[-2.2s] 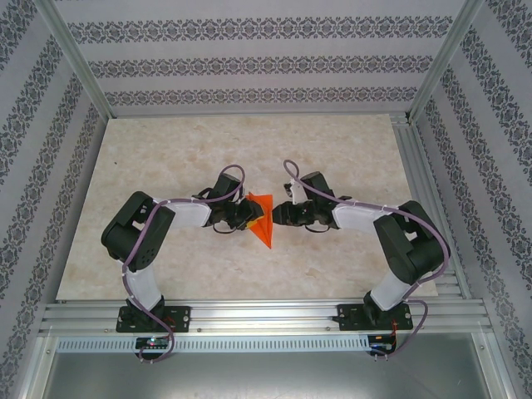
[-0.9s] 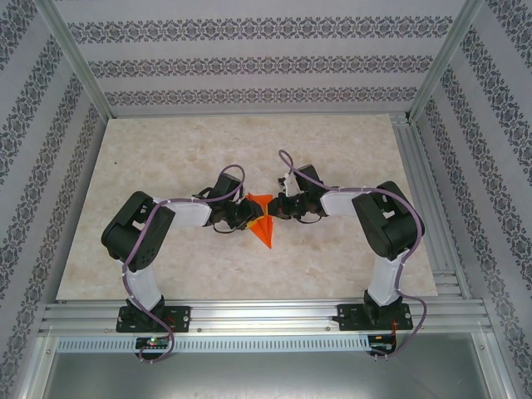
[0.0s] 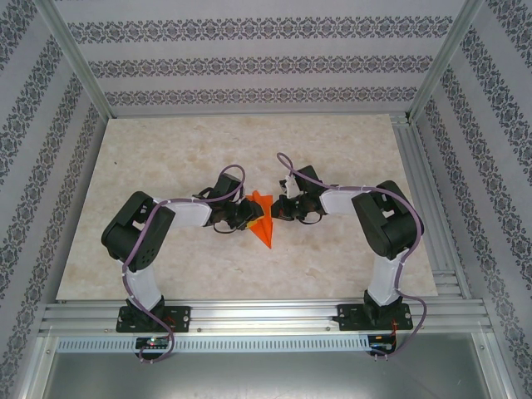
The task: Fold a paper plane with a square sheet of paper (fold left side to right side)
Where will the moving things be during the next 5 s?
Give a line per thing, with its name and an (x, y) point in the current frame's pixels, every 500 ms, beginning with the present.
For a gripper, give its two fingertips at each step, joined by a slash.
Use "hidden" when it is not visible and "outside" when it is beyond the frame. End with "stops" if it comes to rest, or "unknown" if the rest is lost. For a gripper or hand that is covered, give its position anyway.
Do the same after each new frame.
robot's left gripper: (256, 222)/(262, 216) (256, 222)/(263, 216) (262, 208)/(267, 204) (263, 214)/(268, 211) stops
robot's right gripper: (270, 216)/(270, 216) (270, 217)/(270, 217) (270, 217)/(270, 217) (270, 217)/(270, 217) (270, 217)/(270, 217) (273, 201)/(278, 202) (263, 233)/(266, 233) (263, 237)/(266, 238) (266, 240)/(269, 240) (266, 240)/(268, 240) (266, 232)/(270, 233)

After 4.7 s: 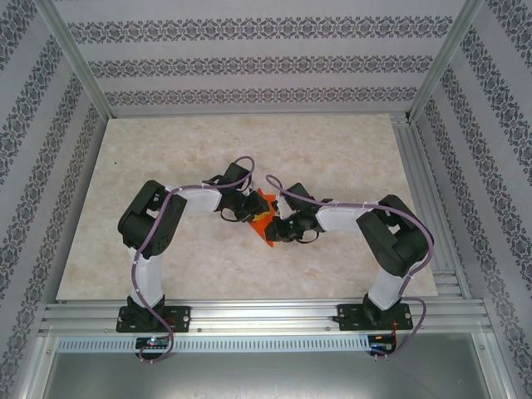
robot's right gripper: (265, 239)/(268, 240) (264, 231)/(269, 232) (262, 229)/(266, 231) (265, 228)/(269, 230) (268, 231)/(273, 232) (268, 238)/(272, 239) (269, 239)/(274, 240) (266, 237)/(269, 238) (266, 241)/(267, 241) (263, 242)/(265, 242) (263, 232)/(266, 233)

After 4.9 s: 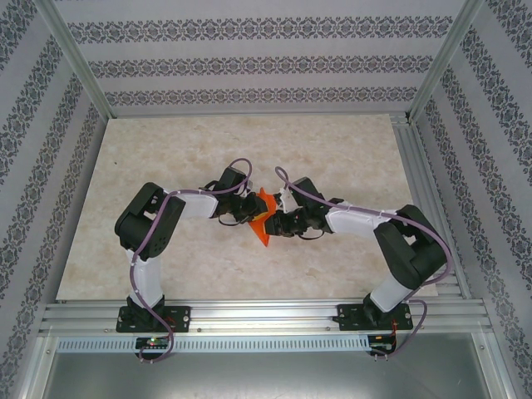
robot's left gripper: (263, 214)/(266, 212) (263, 214)/(266, 212) (263, 214)/(266, 212) (263, 214)/(266, 212) (265, 211)/(268, 208) (266, 204)/(269, 201) (264, 188)/(268, 185) (251, 173)/(255, 170) (256, 192)/(260, 190) (269, 208)/(273, 206) (269, 208)/(272, 206)
robot's right gripper: (263, 232)/(267, 233) (258, 236)/(261, 236) (258, 237)/(261, 238) (259, 239)/(263, 239) (262, 238)/(263, 238) (262, 236)/(264, 236) (263, 236)/(264, 236) (263, 242)/(264, 242) (269, 244)/(271, 244) (269, 244)/(272, 244) (268, 232)/(269, 232)

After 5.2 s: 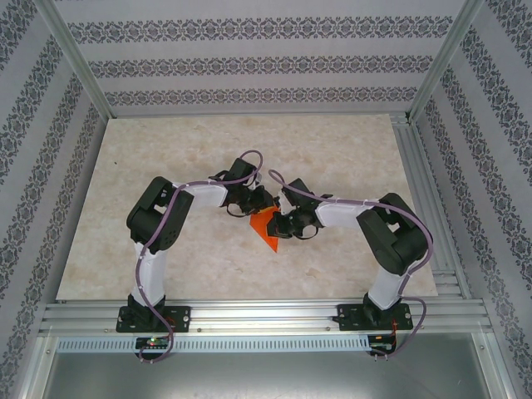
robot's left gripper: (269, 208)/(272, 206) (269, 208)/(272, 207) (269, 208)/(272, 207) (270, 209)/(272, 207) (270, 209)/(273, 207) (270, 209)/(273, 207) (270, 209)/(272, 207) (270, 209)/(272, 207) (271, 206)/(276, 203) (257, 197)/(266, 191) (264, 209)/(271, 204)
robot's right gripper: (267, 235)/(268, 235) (270, 241)/(271, 241) (272, 246)/(273, 246) (274, 251)/(275, 251) (280, 261)/(281, 262) (267, 233)/(269, 234) (268, 233)/(270, 234) (272, 248)/(274, 248) (286, 238)/(294, 239) (297, 217)/(306, 220) (296, 213)/(307, 218)

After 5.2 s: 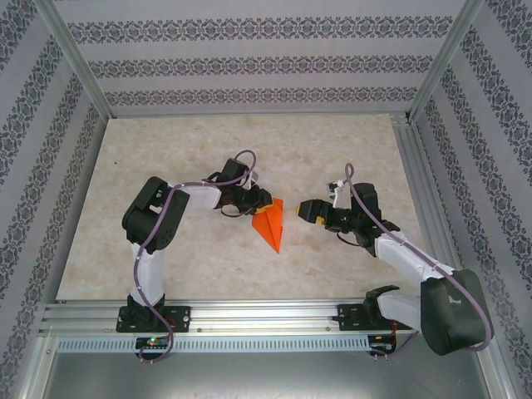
orange folded paper: (269, 221) (269, 212) (270, 174) (267, 174) (269, 180) (271, 193) (272, 206) (273, 211) stops
robot's left gripper: (268, 208)/(272, 204) (271, 193)/(273, 192) (268, 157)/(269, 155) (267, 157)/(269, 155) (266, 159)/(269, 157) (192, 174)/(210, 165) (145, 200)/(168, 185) (145, 203)/(168, 189) (188, 209)/(209, 198) (239, 211)/(253, 203) (261, 206)/(268, 202)
robot's right gripper: (295, 210)/(309, 216) (297, 207)/(307, 214) (284, 205)/(289, 206) (273, 196)/(273, 197) (275, 201)/(275, 201) (283, 205)/(283, 205) (284, 215)/(284, 215) (271, 235)/(279, 223) (280, 227)/(305, 216) (298, 213)/(323, 213) (304, 212)/(321, 217)

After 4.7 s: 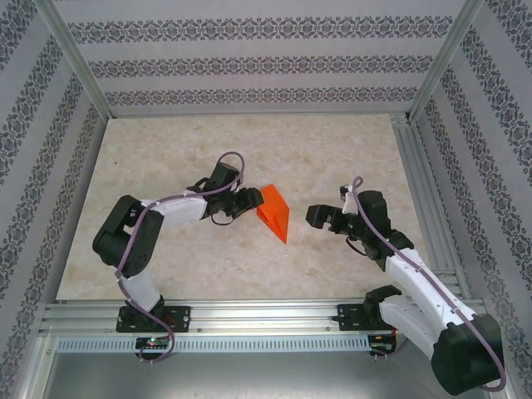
orange folded paper: (274, 211) (274, 214) (275, 213) (276, 215) (277, 218) (279, 220) (280, 221) (280, 223) stops
robot's left gripper: (250, 209)/(261, 202) (266, 205)/(267, 204) (267, 204)/(267, 204) (268, 205)/(268, 205) (260, 210)/(267, 209) (240, 209)/(255, 210) (266, 239)/(282, 245) (267, 236)/(284, 244) (267, 240)/(281, 247) stops
robot's right gripper: (306, 212)/(326, 216) (305, 212)/(317, 217) (294, 208)/(301, 211) (281, 204)/(283, 204) (282, 208)/(282, 208) (285, 212)/(285, 212) (289, 213)/(289, 213) (288, 215)/(288, 215) stops

